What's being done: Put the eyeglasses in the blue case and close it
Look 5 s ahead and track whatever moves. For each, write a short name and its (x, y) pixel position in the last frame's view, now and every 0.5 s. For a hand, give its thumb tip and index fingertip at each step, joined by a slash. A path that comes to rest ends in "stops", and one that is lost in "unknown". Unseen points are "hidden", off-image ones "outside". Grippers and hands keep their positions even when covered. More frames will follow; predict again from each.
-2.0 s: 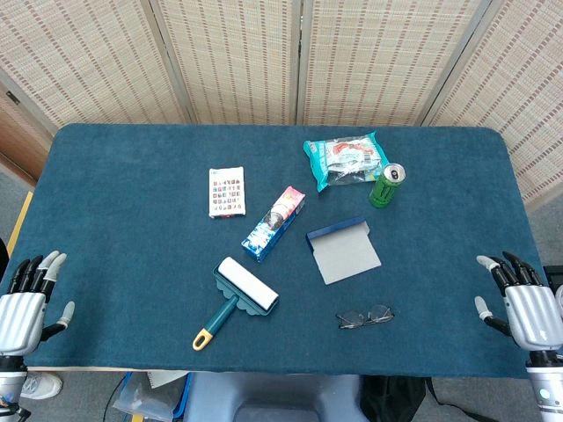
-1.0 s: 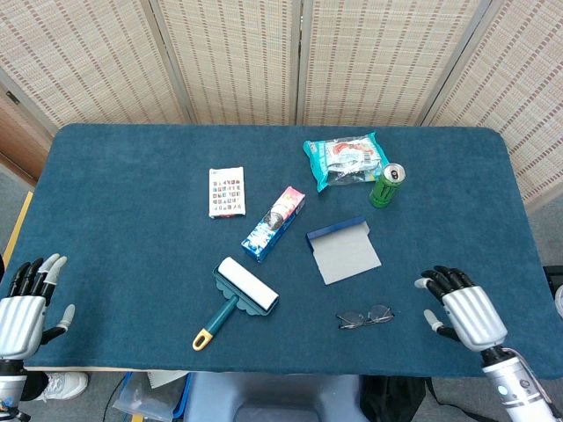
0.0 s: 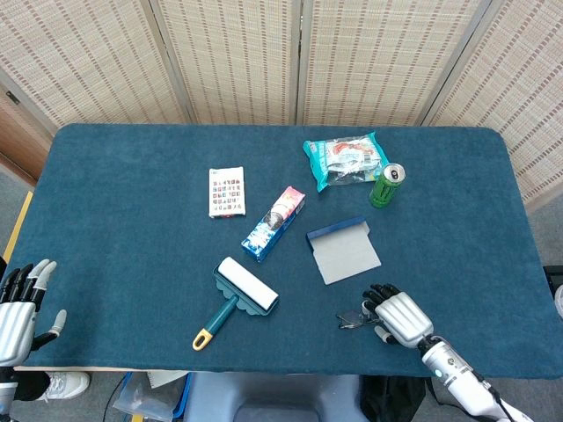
thin-framed eyeglasses: (365, 317) (365, 317) (366, 319) (369, 315) (373, 300) (364, 266) (350, 253) (348, 257) (348, 256) (344, 252) (338, 240)
right robot hand: (376, 328)/(365, 312) (370, 325)/(360, 312) (369, 323)/(363, 315) (370, 316)/(365, 309) (374, 298)/(369, 289) (369, 264)/(364, 255) (357, 254)/(349, 238) (360, 262)/(341, 222) (361, 264)/(337, 215) (350, 258)/(326, 209) (342, 248)/(319, 201)

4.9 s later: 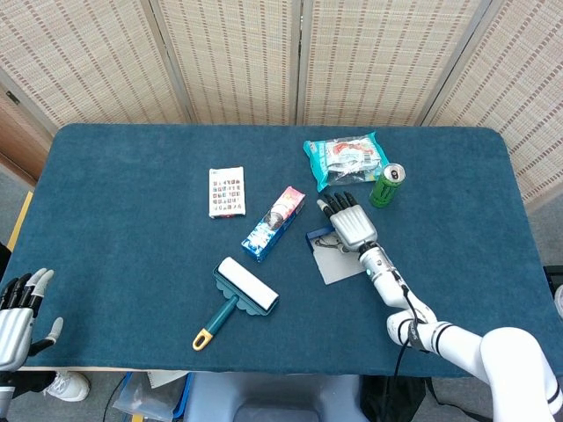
thin-framed eyeglasses: (339, 241) (337, 237) (337, 236) (337, 236) (337, 236) (337, 236) (337, 235) (335, 234) (330, 229) stops
blue glasses case: (343, 251) (343, 251) (343, 251) (343, 251) (343, 251) (343, 251) (343, 250) (340, 249) (334, 242) (329, 237) (327, 234)
right robot hand: (341, 248)/(318, 201) (343, 248)/(319, 200) (346, 242)/(324, 193) (351, 251)/(325, 202) (364, 263)/(344, 219) (372, 270)/(355, 229) (373, 270)/(355, 229) (371, 268)/(353, 227) (364, 258)/(347, 220) (354, 253)/(343, 226) (347, 250)/(342, 231)

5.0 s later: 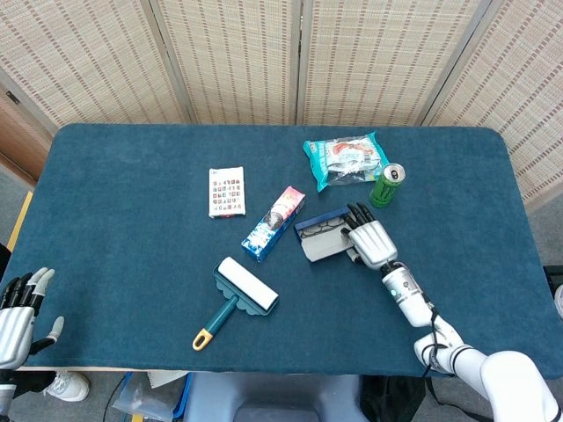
thin-framed eyeglasses: (326, 226) (327, 229) (343, 255) (349, 263) (348, 258) hidden hidden hidden hidden hidden hidden
blue glasses case: (327, 234) (327, 235) (343, 260) (350, 266) (350, 262) stops
right robot hand: (347, 250)/(342, 231) (346, 252)/(342, 235) (364, 276)/(360, 258) (372, 274)/(369, 257) (369, 258)/(355, 228) (362, 247)/(346, 210) (361, 244)/(344, 207) (370, 268)/(348, 227) (358, 265)/(346, 237) (363, 268)/(345, 227) (404, 272)/(393, 226)

